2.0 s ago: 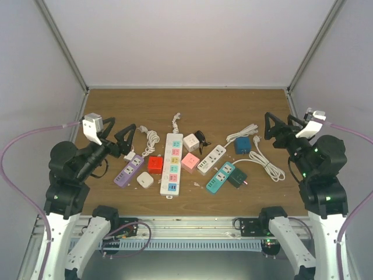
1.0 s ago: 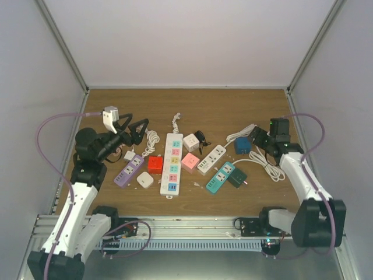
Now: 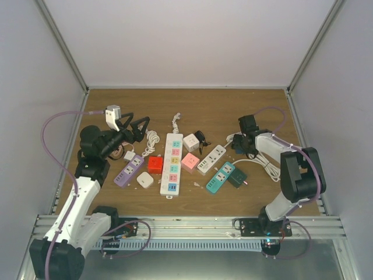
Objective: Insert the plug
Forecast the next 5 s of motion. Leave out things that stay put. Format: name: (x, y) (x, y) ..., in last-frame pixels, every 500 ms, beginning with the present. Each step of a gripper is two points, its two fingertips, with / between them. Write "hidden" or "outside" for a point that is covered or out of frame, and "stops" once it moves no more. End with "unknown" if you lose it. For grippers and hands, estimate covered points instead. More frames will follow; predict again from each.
blue cube adapter: (242, 146) (240, 130) (203, 115) (183, 117) (182, 113) (184, 114) (186, 115) (188, 117) (189, 116) (190, 116) hidden
robot's left gripper: (132, 114)/(148, 118) (136, 115)/(151, 119) (156, 118)/(168, 125) (175, 122)/(181, 126) (179, 121)/(182, 123) (180, 121)/(184, 126) (178, 118)/(184, 128) (179, 114)/(186, 128) (178, 115)/(185, 129) (172, 111)/(184, 128) (132, 117)/(153, 129)
robot's right gripper: (235, 144)/(249, 148) (235, 130)/(249, 133) (199, 118)/(206, 116) (181, 121)/(183, 119) (181, 118)/(181, 116) (180, 122)/(181, 119) (182, 113)/(190, 110) (183, 111)/(198, 112) (177, 117)/(192, 117) (182, 115)/(196, 117) (177, 128)/(191, 129)

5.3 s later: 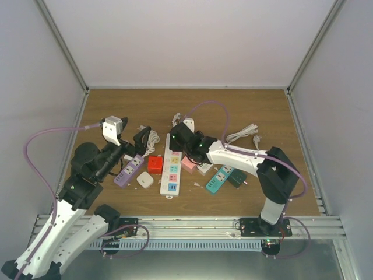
robot's left gripper: (128, 118)/(150, 127) (122, 122)/(145, 128) (120, 122)/(144, 127) (119, 122)/(143, 127) stops

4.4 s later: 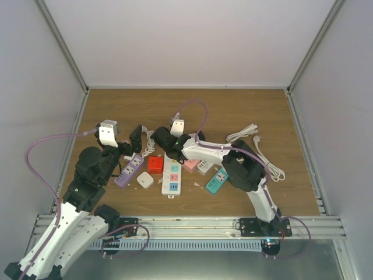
robot's left gripper: (116, 122)/(141, 125) (116, 122)/(141, 125) (116, 122)/(141, 125) (117, 122)/(141, 125) (117, 122)/(141, 125) (116, 122)/(141, 125) (116, 122)/(141, 125) (116, 122)/(141, 125) (116, 122)/(141, 125) (120, 122)/(144, 125) (132, 123)/(152, 127)
robot's right gripper: (170, 137)/(183, 138) (170, 138)/(183, 139) (170, 140)/(182, 141) (171, 140)/(184, 141) (169, 138)/(189, 138) (168, 136)/(186, 137) (170, 139)/(184, 139) (169, 138)/(182, 138) (165, 134)/(185, 131) (177, 145)/(196, 138) (184, 163)/(200, 155)

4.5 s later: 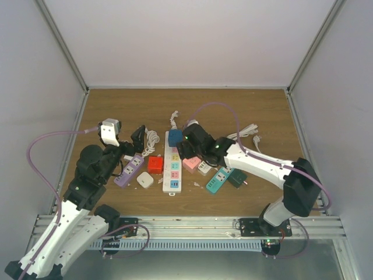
pink cube adapter: (191, 162) (190, 161) (189, 160) (186, 158) (176, 153) (170, 150) (171, 151) (168, 151) (166, 155) (170, 154) (170, 153)
robot's left gripper: (121, 122)/(144, 125) (133, 124)/(153, 127) (134, 124)/(153, 128) (136, 130)/(154, 133) (153, 131)/(168, 137) (158, 141)/(173, 143) (164, 152)/(174, 151) (162, 156)/(172, 154) (159, 158)/(171, 158) (163, 154)/(177, 155) (165, 154)/(178, 154)
robot's right gripper: (178, 147)/(197, 140) (184, 163)/(200, 155) (186, 167)/(197, 160) (182, 162)/(193, 154) (172, 156)/(179, 142) (169, 158)/(173, 143) (168, 158)/(173, 142) (165, 161)/(174, 139) (188, 157)/(206, 148) (200, 156)/(220, 152) (200, 155)/(221, 151)

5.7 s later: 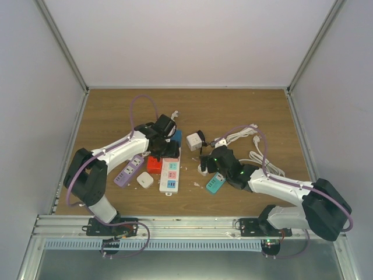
blue cube adapter: (174, 138) (175, 138) (176, 137) (176, 136) (175, 135) (175, 135) (175, 135) (175, 134) (175, 131) stops
long white power strip with coloured sockets: (171, 162) (171, 162) (171, 162) (170, 160) (169, 159) (169, 159) (169, 159) (170, 158) (172, 155) stops
robot's left gripper: (166, 155)/(179, 155) (165, 156)/(178, 156) (165, 155)/(179, 156) (165, 155)/(179, 157) (162, 152)/(178, 153) (164, 150)/(177, 151) (164, 152)/(177, 153) (165, 150)/(178, 151) (167, 146)/(182, 146) (151, 131)/(169, 129) (140, 134)/(157, 132)
robot's right gripper: (200, 156)/(220, 152) (200, 156)/(221, 152) (203, 155)/(223, 152) (203, 155)/(224, 152) (203, 155)/(224, 152) (203, 155)/(224, 152) (204, 155)/(225, 152) (203, 149)/(224, 147) (202, 145)/(224, 145) (191, 134)/(205, 133) (186, 133)/(199, 131)

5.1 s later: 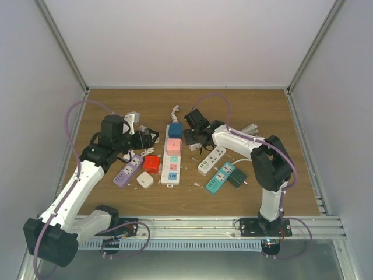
white cube adapter: (194, 141) (194, 141) (192, 138) (184, 135) (176, 140) (172, 146) (169, 149) (167, 156) (167, 162) hidden hidden
robot's left gripper: (142, 136)/(158, 134) (144, 138)/(160, 137) (145, 138)/(161, 137) (152, 130)/(166, 131) (165, 136)/(174, 133) (168, 144)/(176, 140) (168, 152)/(175, 148) (163, 159)/(174, 157) (165, 167)/(178, 168) (167, 162)/(180, 163) (167, 163)/(180, 163)
robot's right gripper: (187, 137)/(201, 134) (188, 144)/(202, 140) (190, 145)/(202, 140) (182, 135)/(192, 126) (176, 147)/(181, 133) (171, 153)/(174, 139) (169, 156)/(174, 139) (185, 152)/(201, 139) (207, 155)/(226, 156) (211, 154)/(231, 157) (213, 151)/(233, 153)

